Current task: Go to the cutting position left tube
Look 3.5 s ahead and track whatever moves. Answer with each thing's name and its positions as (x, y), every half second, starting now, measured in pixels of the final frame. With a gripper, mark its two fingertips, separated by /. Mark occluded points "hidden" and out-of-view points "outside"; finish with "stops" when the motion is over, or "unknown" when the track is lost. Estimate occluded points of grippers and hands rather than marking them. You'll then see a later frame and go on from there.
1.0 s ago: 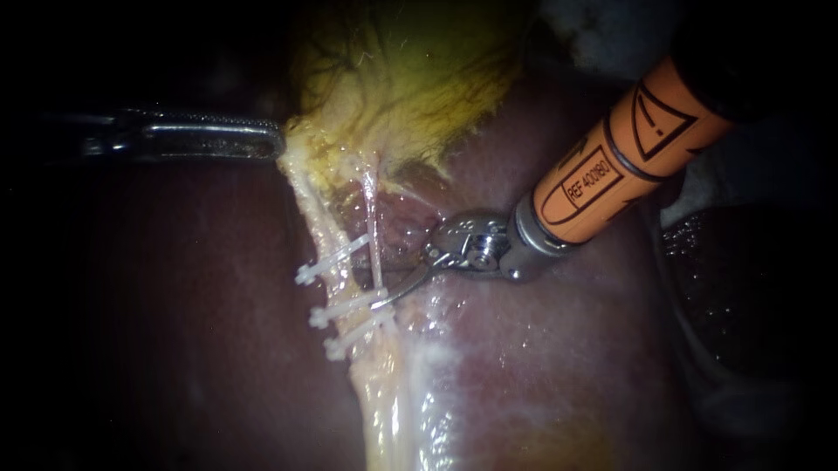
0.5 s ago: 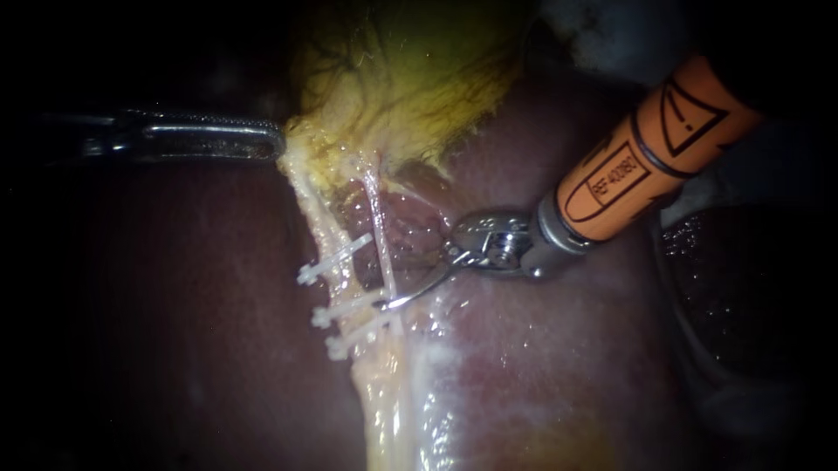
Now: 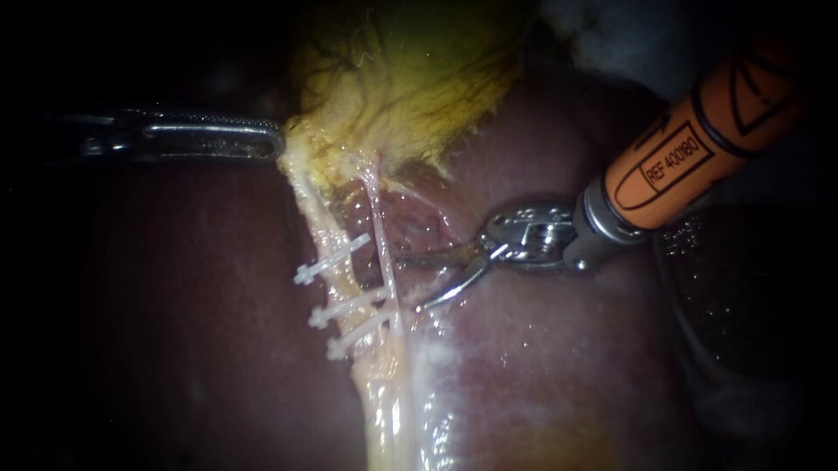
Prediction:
right gripper: (392, 263)/(415, 310) (381, 278)/(405, 329) (357, 279)/(381, 328) (340, 279)/(356, 324) (317, 281)/(328, 320) (283, 288)/(300, 324) (250, 293)/(284, 328) (246, 287)/(281, 322)

